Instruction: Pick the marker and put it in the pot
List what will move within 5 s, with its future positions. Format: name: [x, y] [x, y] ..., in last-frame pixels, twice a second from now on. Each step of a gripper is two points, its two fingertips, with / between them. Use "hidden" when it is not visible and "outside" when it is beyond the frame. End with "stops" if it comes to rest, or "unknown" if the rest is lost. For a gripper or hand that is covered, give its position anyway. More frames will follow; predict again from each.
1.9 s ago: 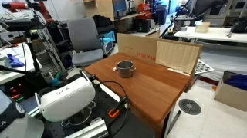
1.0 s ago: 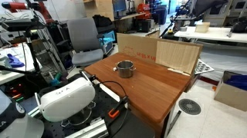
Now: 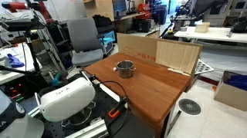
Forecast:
gripper: outside outside [134, 0]/[116, 8] [134, 13]/[119, 18] [135, 25]/[121, 28] [130, 37]/[117, 39] [130, 48]/[118, 49] [128, 57]/[116, 57] [126, 61]/[115, 61] [126, 64]/[115, 63] [126, 66]/[118, 65]

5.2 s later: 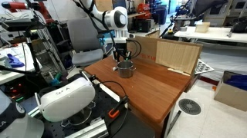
white marker with black cap: [120, 66] [121, 65] [120, 61] [118, 56] [115, 48] [119, 41] [124, 45] [125, 50] [125, 56] [127, 62] [127, 65]
gripper: [125, 65]/[119, 65] [124, 65]/[122, 65] [123, 63]/[121, 62] [120, 57]/[118, 56] [117, 48]/[114, 48] [122, 40]/[119, 40] [127, 43]/[124, 44] [129, 48]/[127, 48] [128, 54]/[126, 54] [133, 58]/[130, 58] [135, 58]/[127, 59]

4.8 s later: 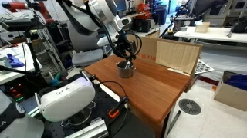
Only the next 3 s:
gripper: [135, 58]/[128, 59] [131, 57]/[121, 58] [128, 53]/[117, 54] [124, 41]/[111, 42] [121, 37]/[108, 38] stops

